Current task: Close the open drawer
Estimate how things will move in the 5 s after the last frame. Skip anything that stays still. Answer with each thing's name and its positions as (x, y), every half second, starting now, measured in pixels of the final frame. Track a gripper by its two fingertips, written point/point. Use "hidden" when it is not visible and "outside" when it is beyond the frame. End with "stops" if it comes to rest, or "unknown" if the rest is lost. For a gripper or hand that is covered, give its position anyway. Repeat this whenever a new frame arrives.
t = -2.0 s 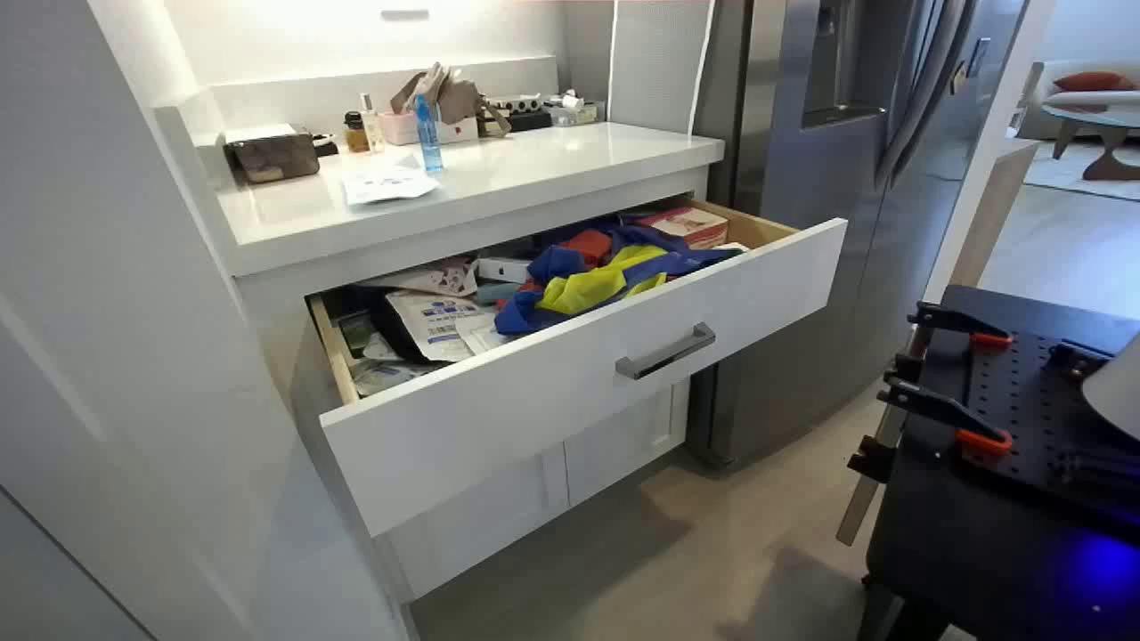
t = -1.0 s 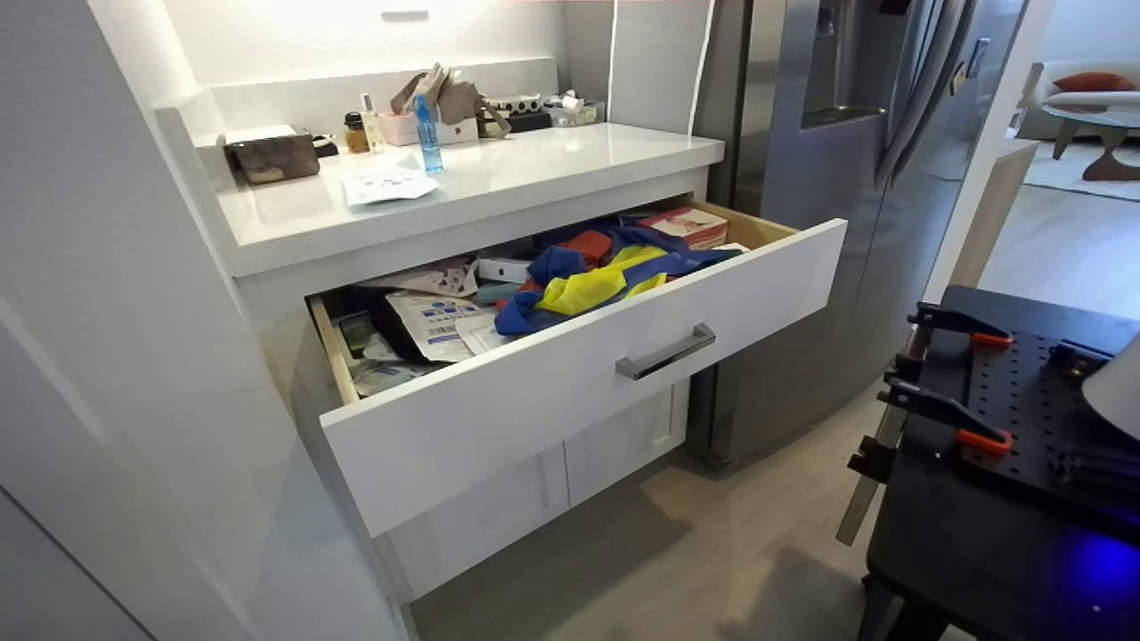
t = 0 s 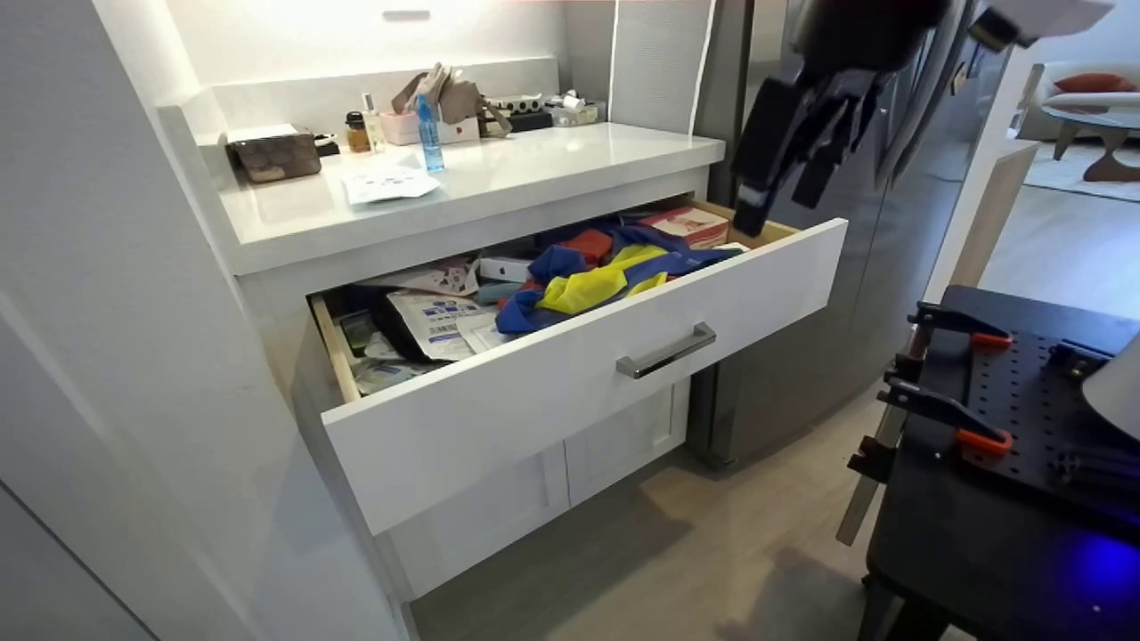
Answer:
white drawer with metal handle: (570, 338) (570, 338) (570, 338) (570, 338) (570, 338) (570, 338) (567, 336) (562, 328) (556, 320) (546, 309) (535, 297)
gripper: (795, 204)/(743, 228) (764, 319)/(735, 336) (721, 339)/(721, 339) (711, 326)/(711, 327) (702, 322)/(701, 322) (663, 341)/(662, 341) (638, 356)/(637, 357) (620, 343)/(620, 344) (612, 329)/(612, 329) (611, 305)/(610, 306) (595, 282)/(594, 283)

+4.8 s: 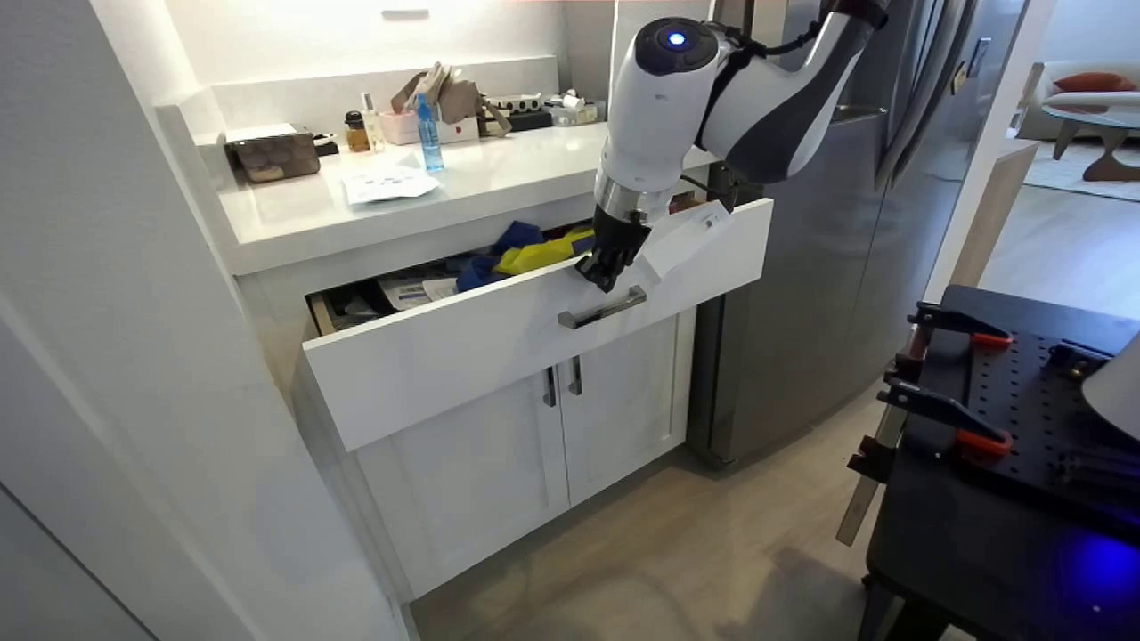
white drawer with metal handle: (538, 301) (529, 292) (521, 284) (518, 281) stops
gripper: (605, 290)/(604, 290) (581, 277)/(580, 277) (568, 275)/(568, 275) (560, 271)/(559, 271) (554, 266)/(553, 267) (551, 264)/(551, 264) (551, 264)/(550, 264) (549, 261)/(548, 261) (579, 248)/(579, 248) (634, 225)/(634, 225) (654, 190)/(651, 195)

